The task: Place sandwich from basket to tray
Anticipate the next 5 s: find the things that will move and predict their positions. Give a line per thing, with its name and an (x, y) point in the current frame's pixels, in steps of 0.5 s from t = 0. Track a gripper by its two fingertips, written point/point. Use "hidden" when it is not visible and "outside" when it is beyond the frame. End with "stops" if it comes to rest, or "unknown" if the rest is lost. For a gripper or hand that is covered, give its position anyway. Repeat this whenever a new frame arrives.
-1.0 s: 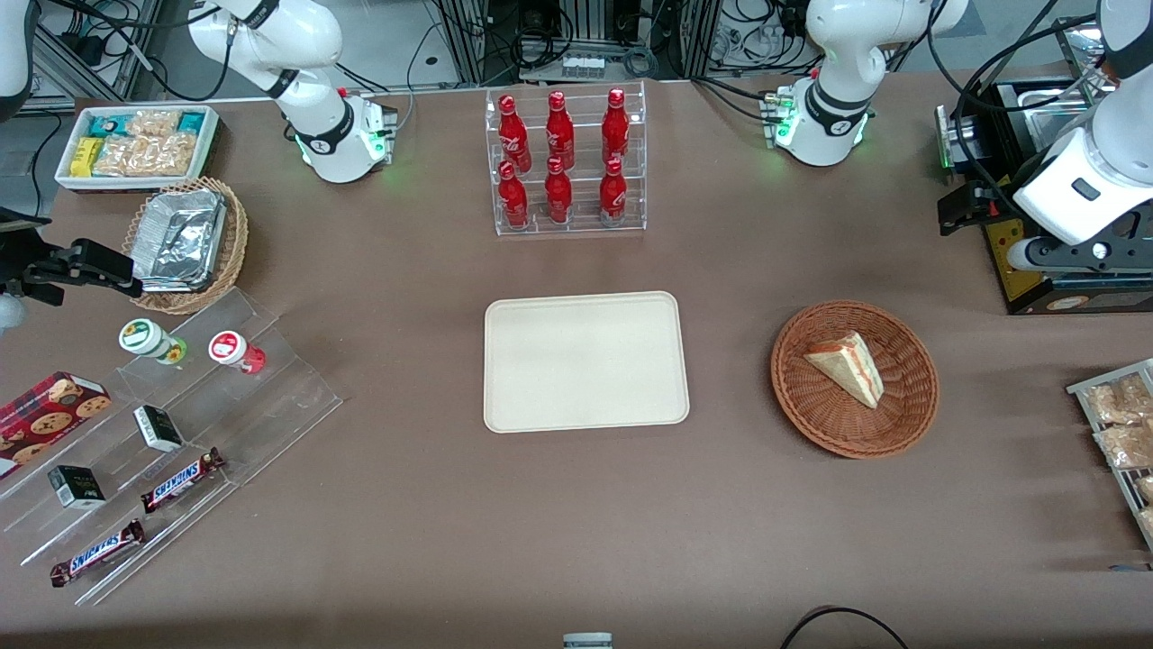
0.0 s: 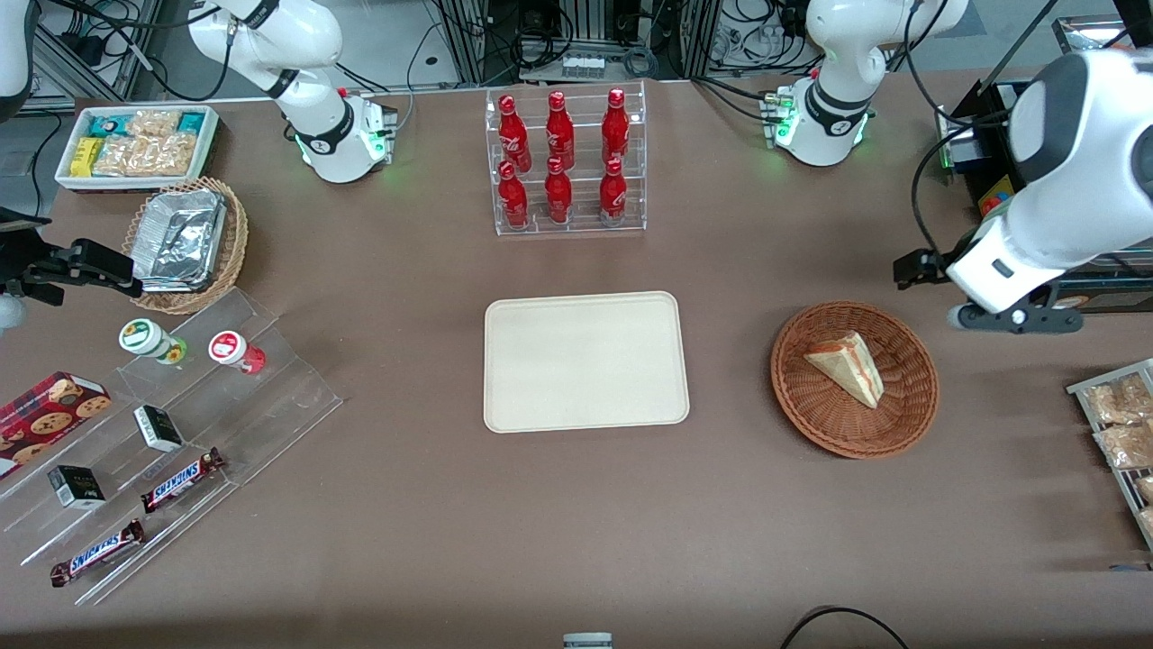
triangular sandwich: (847, 368) (847, 368) (847, 368) (847, 368) (847, 368) (847, 368) (847, 368) (851, 369) (799, 368) (713, 365) (629, 362)
gripper: (906, 282)/(975, 284) (878, 317)/(938, 314) (867, 348)/(915, 326) (862, 366)/(897, 332) (855, 366)/(889, 332) (843, 366)/(876, 333) (846, 356)/(860, 342) (854, 351)/(862, 345) (815, 346)/(824, 343) (706, 333)/(715, 332) (635, 332)/(644, 332)

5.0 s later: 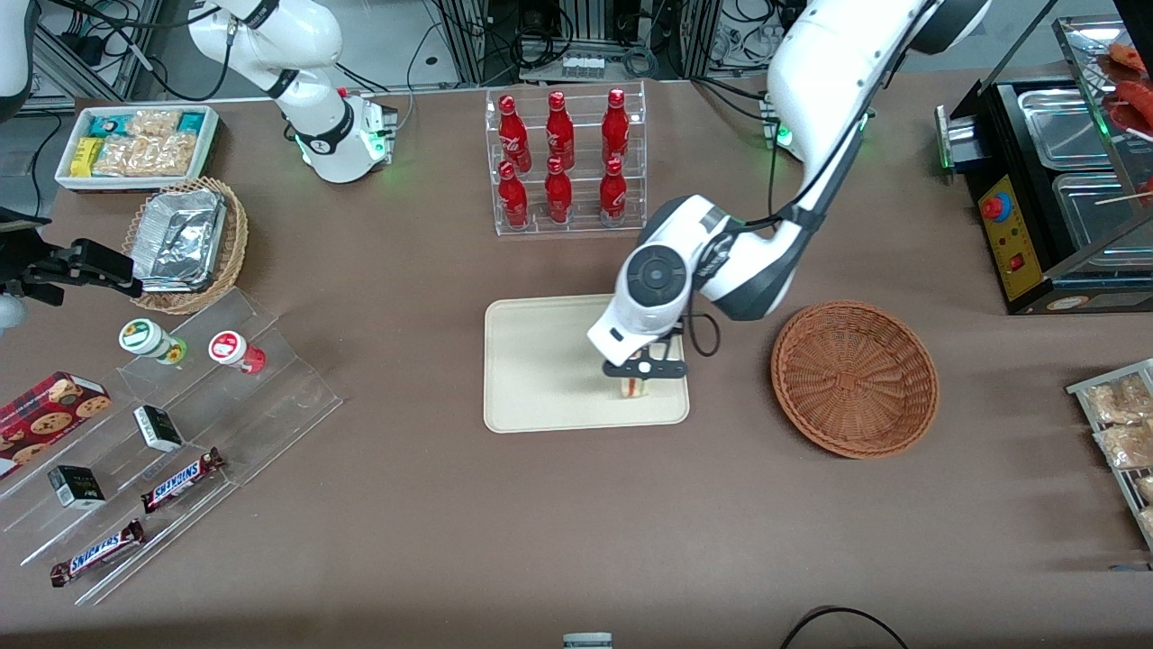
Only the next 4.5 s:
triangular sandwich: (631, 362) (609, 355) (598, 353) stops
gripper: (639, 333)/(648, 333) (612, 326)/(620, 326) (599, 328)/(608, 328) (597, 330)/(607, 329) (583, 333)/(620, 329) (577, 338)/(627, 333) (635, 340)/(692, 347) (740, 349)/(803, 355) (779, 342)/(844, 347) (834, 319)/(901, 321)

